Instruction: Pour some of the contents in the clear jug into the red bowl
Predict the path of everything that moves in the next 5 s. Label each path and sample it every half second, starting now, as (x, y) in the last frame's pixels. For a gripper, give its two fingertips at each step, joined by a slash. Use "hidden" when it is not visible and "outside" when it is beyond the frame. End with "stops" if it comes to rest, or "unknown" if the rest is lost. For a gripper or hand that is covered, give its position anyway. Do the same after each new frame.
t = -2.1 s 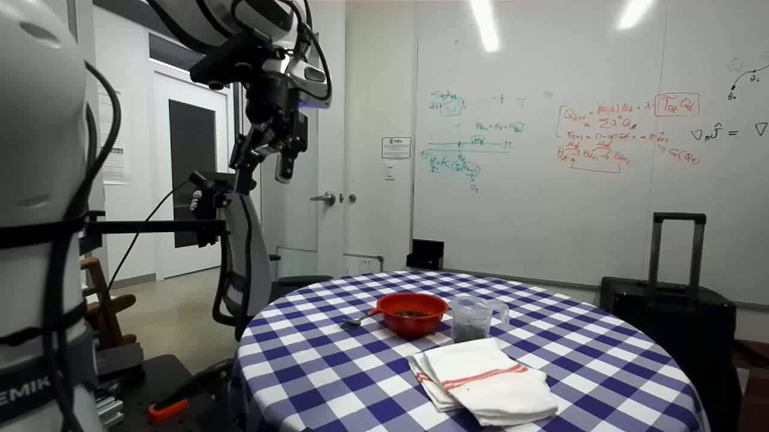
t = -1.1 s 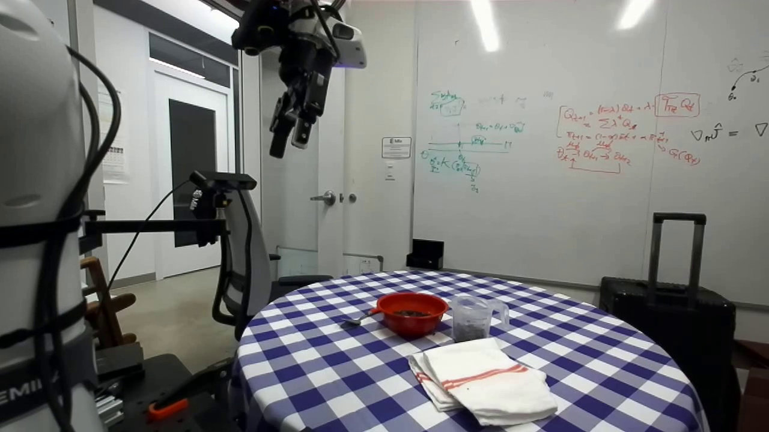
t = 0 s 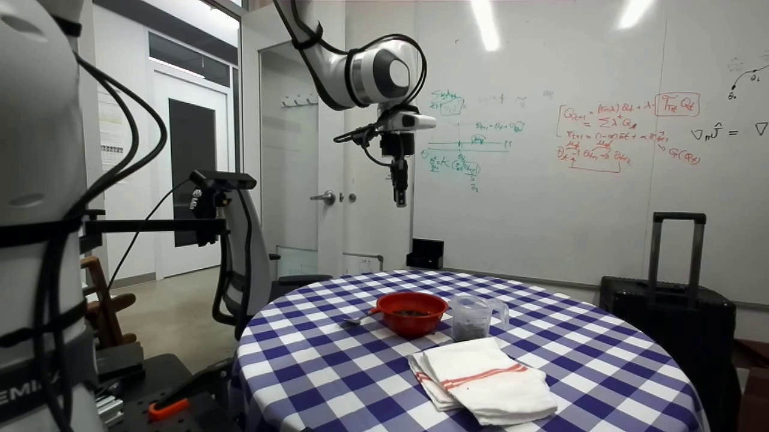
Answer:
clear plastic jug: (473, 319) (473, 319) (473, 319) (473, 319) (473, 319) (473, 319) (473, 319) (473, 319) (472, 318) (467, 297) (452, 274)
gripper: (402, 208)/(399, 203) (399, 205)/(396, 200) (406, 207)/(402, 202) (440, 229)/(428, 226) (470, 275)/(455, 266) (477, 302)/(462, 291) (498, 298)/(482, 288) (506, 308)/(492, 299) (506, 310)/(501, 307) (500, 291)/(495, 288) (486, 257)/(483, 256)

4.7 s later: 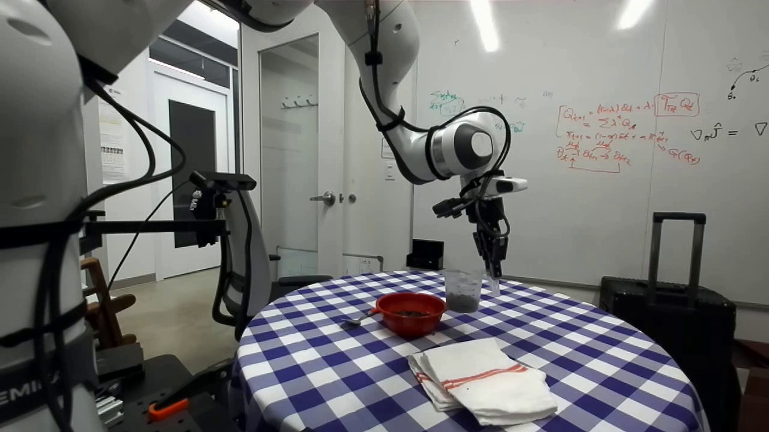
clear plastic jug: (465, 290) (445, 266) (427, 257) (418, 262) (418, 264) (424, 261) (429, 254) (432, 243) (434, 232) (434, 222) (433, 221)
gripper: (497, 279)/(493, 276) (478, 248)/(476, 247) (458, 238)/(458, 239) (442, 238)/(444, 240) (440, 236)/(444, 241) (443, 232)/(448, 236) (445, 221)/(450, 225) (442, 208)/(448, 212) (439, 199)/(445, 204) (434, 190)/(440, 195) (434, 186)/(440, 192)

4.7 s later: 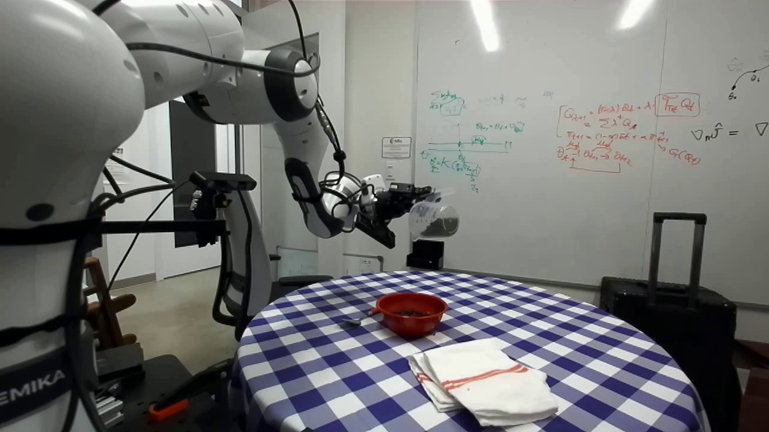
clear plastic jug: (434, 218) (433, 222) (432, 226) (431, 236) (431, 242) (432, 245) (429, 248) (425, 251) (433, 256) (449, 259) (478, 265)
gripper: (434, 188)/(440, 194) (434, 187)/(440, 193) (433, 194)/(439, 200) (434, 209)/(439, 215) (434, 215)/(440, 221) (437, 217)/(442, 224) (446, 224)/(451, 232) (446, 227)/(450, 233) (458, 229)/(461, 234) (480, 248)/(483, 251) (507, 253)/(513, 253)

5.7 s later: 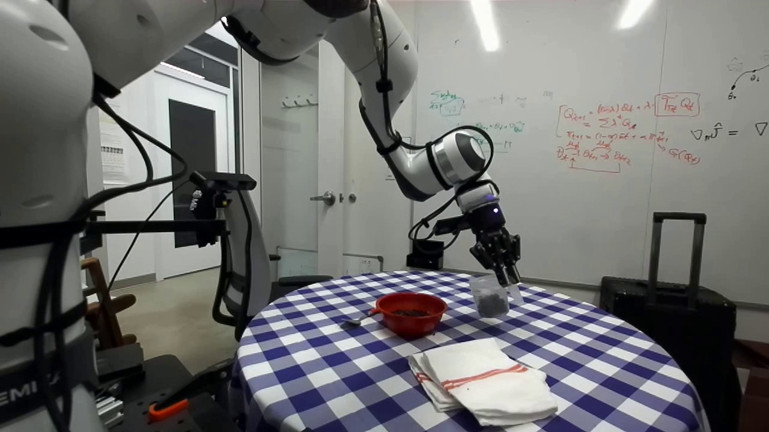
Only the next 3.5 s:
clear plastic jug: (490, 295) (480, 310) stops
gripper: (509, 285)/(517, 282) (496, 304)/(505, 301) (480, 304)/(505, 297) (474, 266)/(500, 254) (442, 213)/(456, 202) (390, 201)/(397, 191) (367, 208)/(367, 198) (388, 208)/(376, 208)

